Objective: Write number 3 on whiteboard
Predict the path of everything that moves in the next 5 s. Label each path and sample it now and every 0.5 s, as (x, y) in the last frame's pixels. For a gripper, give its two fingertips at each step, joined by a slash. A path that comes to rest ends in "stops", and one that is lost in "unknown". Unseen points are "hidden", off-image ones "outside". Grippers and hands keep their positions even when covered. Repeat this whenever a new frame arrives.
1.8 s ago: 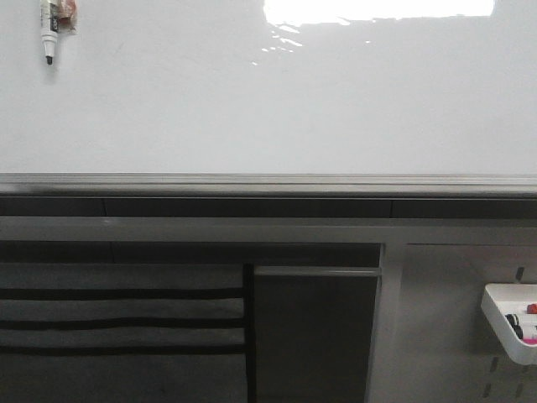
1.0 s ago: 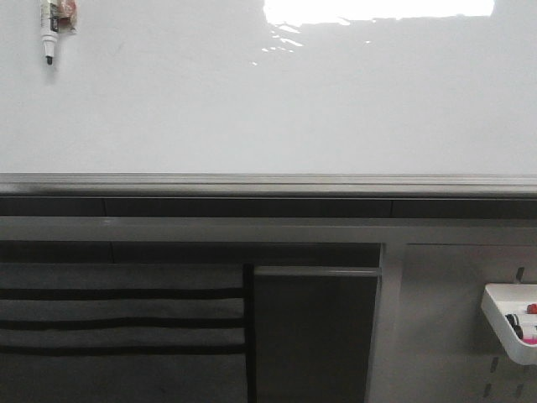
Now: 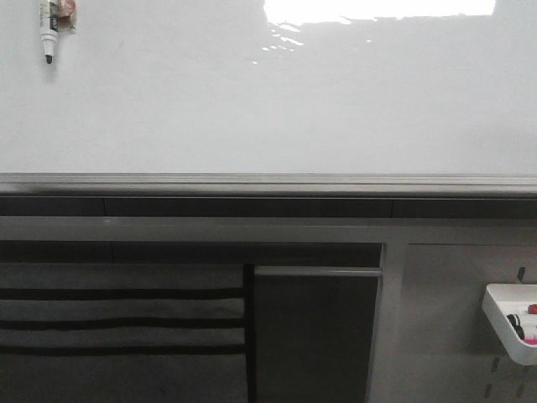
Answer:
black marker with taped red magnet: (52, 18) (52, 18) (52, 18) (52, 18) (52, 18) (52, 18) (52, 18) (56, 20) (46, 20) (42, 4) (151, 27)
left gripper: outside outside outside outside outside outside (64, 27)/(17, 29) (65, 42)/(32, 40) (50, 53)/(29, 47) (22, 23)/(7, 13) (101, 102)/(105, 63)

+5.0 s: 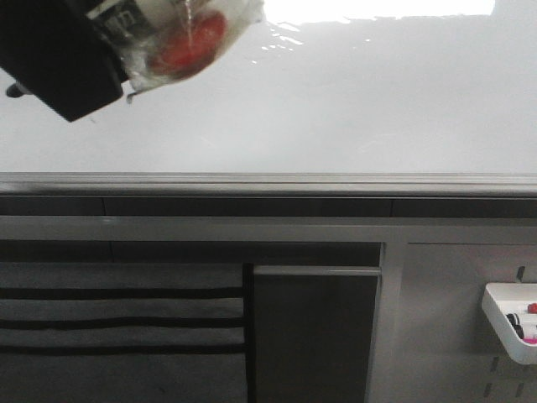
black marker with taped red magnet: (151, 27) (158, 25) (165, 24) (196, 23) (330, 18) (456, 7) (374, 3) (323, 13) (333, 47) (326, 84) (262, 40)
left gripper: (101, 102)/(105, 63) (109, 99)/(114, 60) (118, 95)/(124, 57) (89, 48)/(85, 28) (55, 3)/(42, 0) outside outside outside outside outside outside
right gripper: outside outside outside outside outside outside outside outside (360, 36)/(337, 31) (352, 74)/(329, 67) (294, 28)/(268, 20)

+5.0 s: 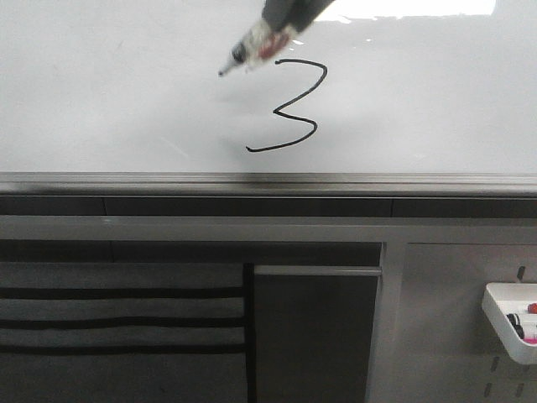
black marker with taped red magnet: (262, 40) (337, 32) (218, 17) (205, 15) (196, 13) (193, 12) (192, 12) (132, 9) (57, 20) (71, 35) (72, 38)
left gripper: outside outside outside outside (86, 24)/(75, 8) (153, 50)/(139, 23) (178, 55)/(162, 27) (139, 35)/(127, 16) (77, 42)/(60, 33) outside outside
right gripper: (294, 28)/(268, 20) (382, 18)/(361, 2) (279, 7)/(260, 0) (264, 6)/(245, 0) (253, 4)/(235, 0) (250, 3)/(233, 0) (250, 2)/(233, 0) (250, 2)/(233, 0) outside outside outside

